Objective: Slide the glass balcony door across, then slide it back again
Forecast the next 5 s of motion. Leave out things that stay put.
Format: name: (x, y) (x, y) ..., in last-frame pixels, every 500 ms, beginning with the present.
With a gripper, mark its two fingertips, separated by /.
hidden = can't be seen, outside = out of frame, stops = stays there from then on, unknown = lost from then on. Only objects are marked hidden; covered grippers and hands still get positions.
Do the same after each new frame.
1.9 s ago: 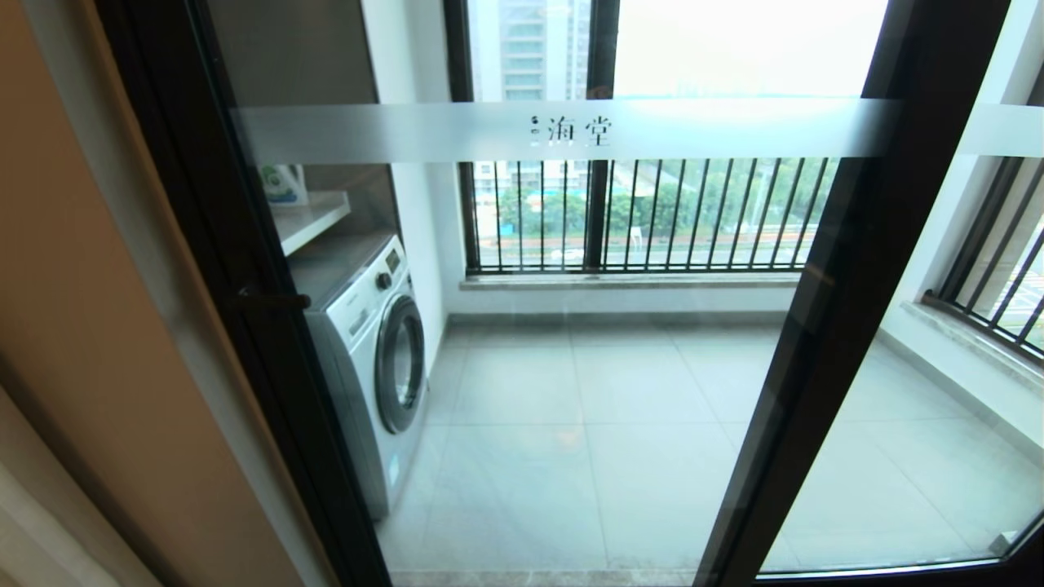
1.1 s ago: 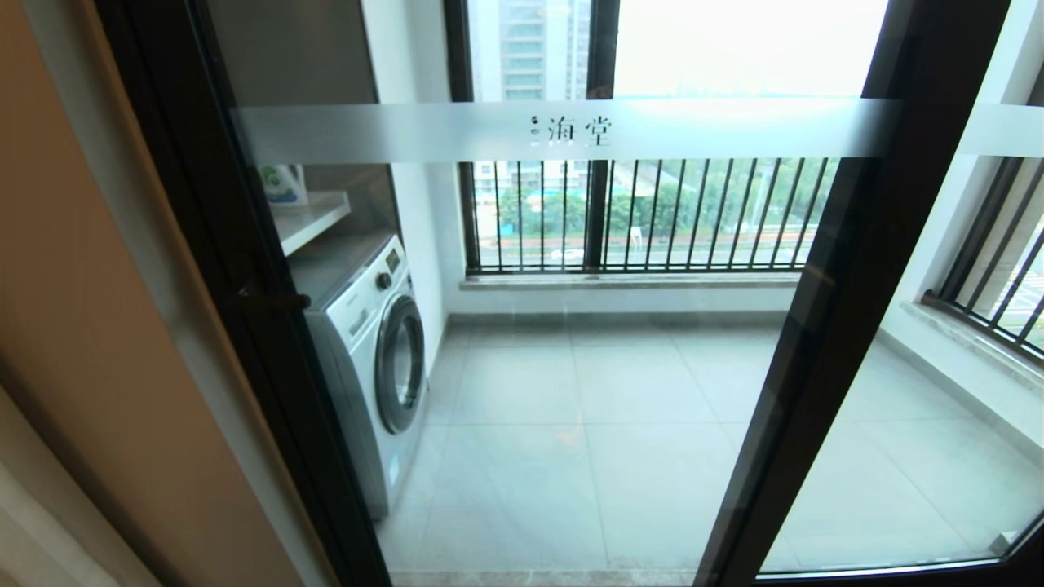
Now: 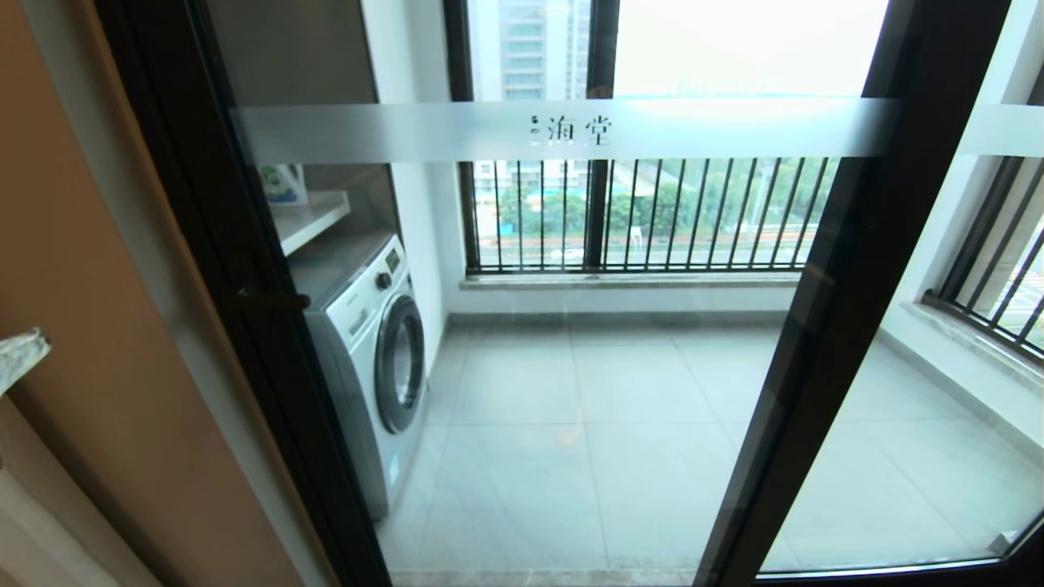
left gripper: (46, 346)/(39, 334) (182, 273)/(177, 264) (240, 240)/(235, 230) (281, 266)/(278, 257) (302, 274)/(297, 266) (306, 283)/(303, 275) (308, 290)/(303, 281) (299, 298)/(294, 288) (291, 313)/(286, 304) (280, 327)/(275, 317) (269, 331)/(264, 323)

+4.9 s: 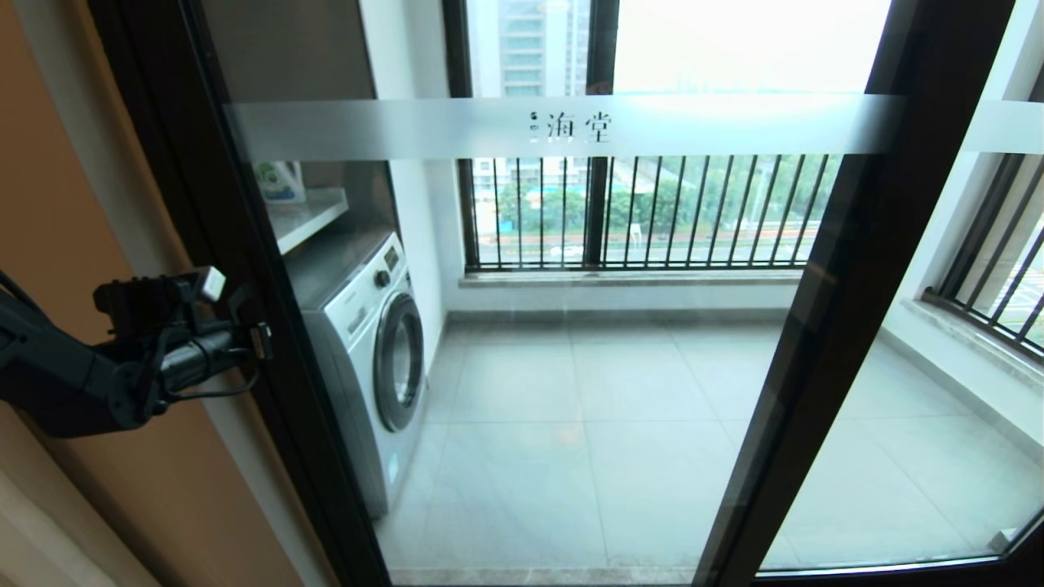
black-framed sliding glass door: (568, 277) (568, 277) (568, 277) (568, 277) (570, 277) (589, 277) (609, 277) (636, 277) (676, 277) (707, 278) (733, 281)
left gripper: (271, 334)/(266, 326) (265, 322)/(260, 314) (240, 320)/(235, 311) (222, 319)/(217, 309) (241, 316)/(236, 306) (262, 314)/(257, 305) (283, 313)/(278, 303) (314, 309)/(309, 299) (362, 303)/(359, 293) (403, 297)/(400, 288) (443, 294)/(440, 284)

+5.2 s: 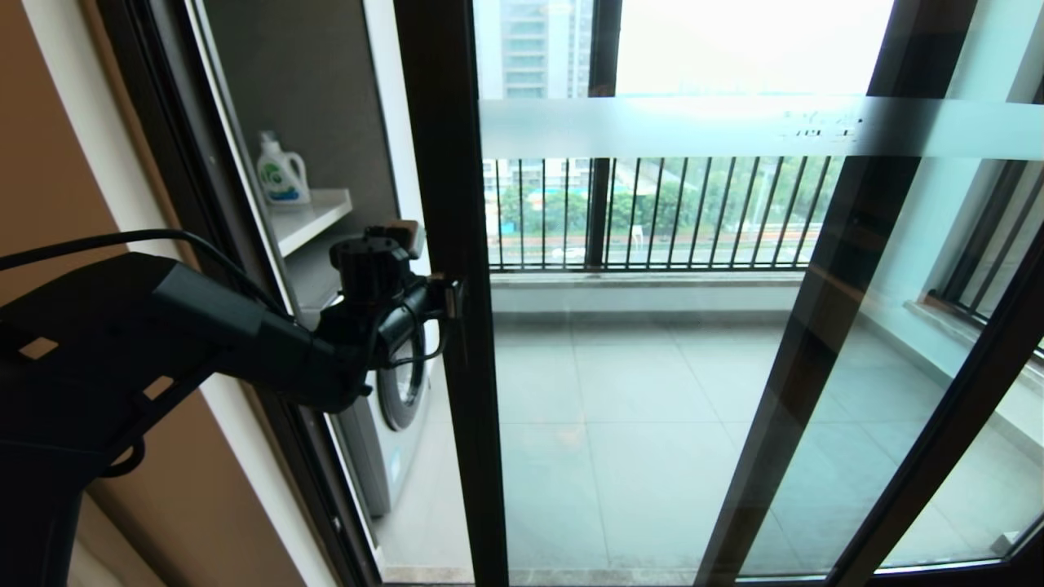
black-framed sliding glass door: (744, 282) (770, 286) (796, 290) (814, 295) (823, 297) stops
left gripper: (460, 293)/(457, 284) (508, 296)/(505, 286) (548, 310)/(546, 300) (499, 283)/(496, 271) (280, 262)/(274, 248) (24, 277)/(16, 263) outside outside outside outside outside

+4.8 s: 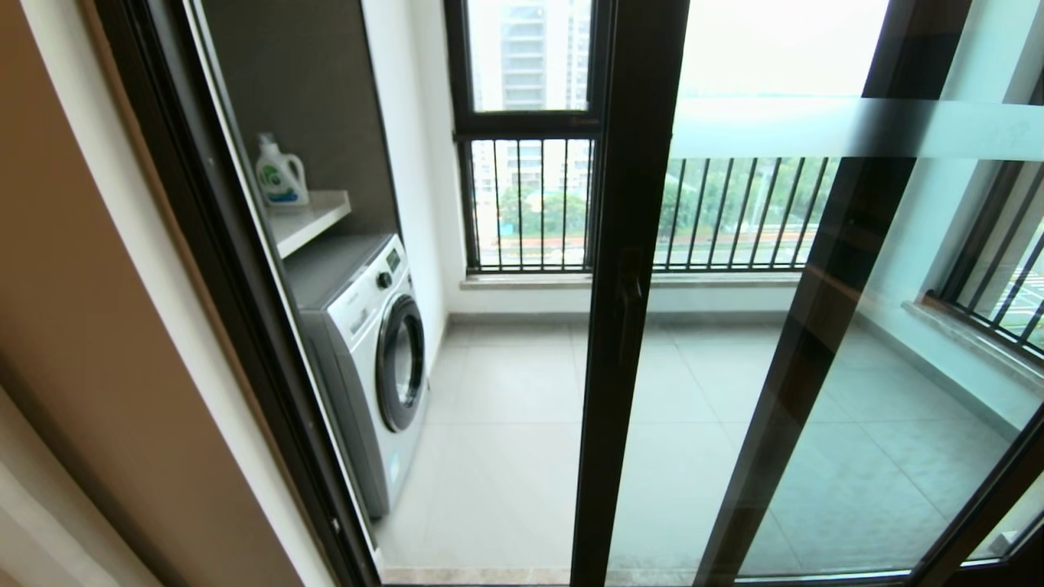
black-framed sliding glass door: (825, 297) (825, 297) (825, 297) (825, 297) (826, 297) (827, 297) (829, 297) (835, 299) (849, 302) (864, 305) (875, 308)
right gripper: outside (1007, 413)/(1010, 403) (844, 357)/(847, 347) (660, 311)/(663, 301) (607, 310)/(611, 301) (599, 314)/(602, 305) (598, 318)/(601, 309) (609, 320)/(612, 311) (642, 316)/(646, 306) (675, 311)/(679, 302) (702, 309)/(705, 299)

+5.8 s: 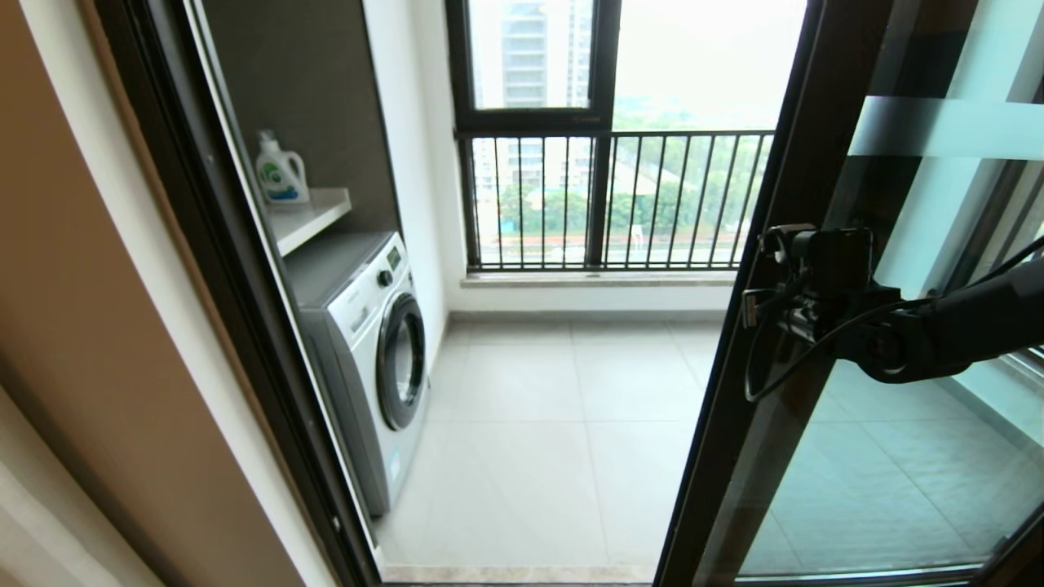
black-framed sliding glass door: (894, 311) (904, 314) (914, 317) (924, 320) (930, 321) (936, 323) stops
right gripper: (744, 305)/(747, 295) (771, 305)/(774, 296) (798, 306)/(802, 296) (825, 307)/(828, 297) (840, 308)/(843, 299) (848, 310)/(851, 300) (855, 309)/(858, 299) (858, 305)/(861, 295) (861, 284)/(865, 274) (898, 285)/(901, 275) (928, 298)/(931, 289)

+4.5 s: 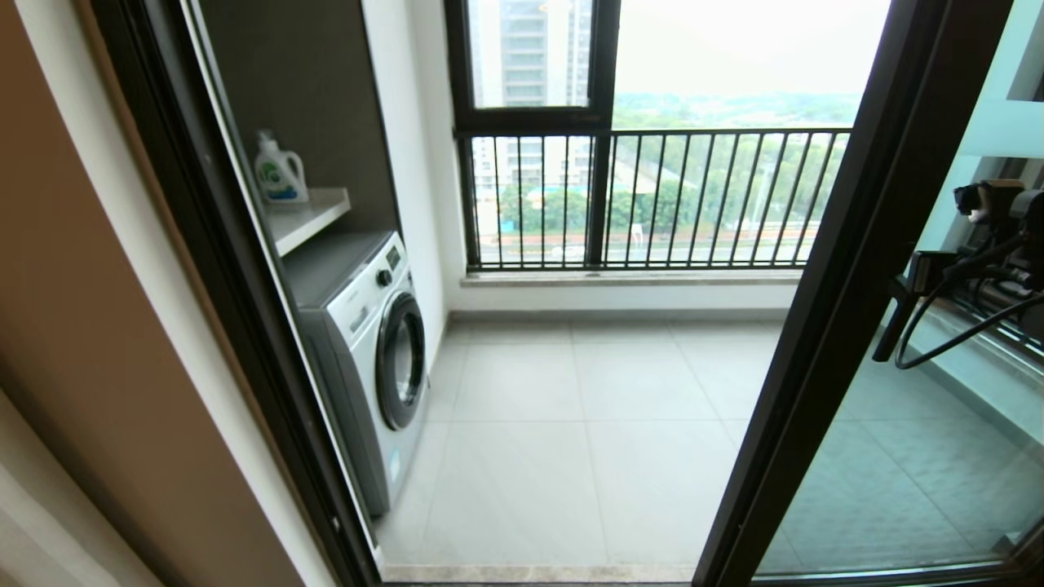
black-framed sliding glass door: (941, 324) (941, 324) (941, 324) (941, 324) (939, 324) (937, 324) (930, 322) (922, 320) (913, 317) (897, 312) (879, 308)
right gripper: (896, 284)/(899, 274) (926, 297)/(929, 288) (920, 301)/(923, 291) (900, 303)/(903, 293) (892, 303)/(895, 293) (888, 303)/(891, 293) (873, 303)/(876, 293) (860, 303)/(864, 293) (844, 302)/(848, 292) (807, 300)/(810, 290) (762, 300)/(765, 290)

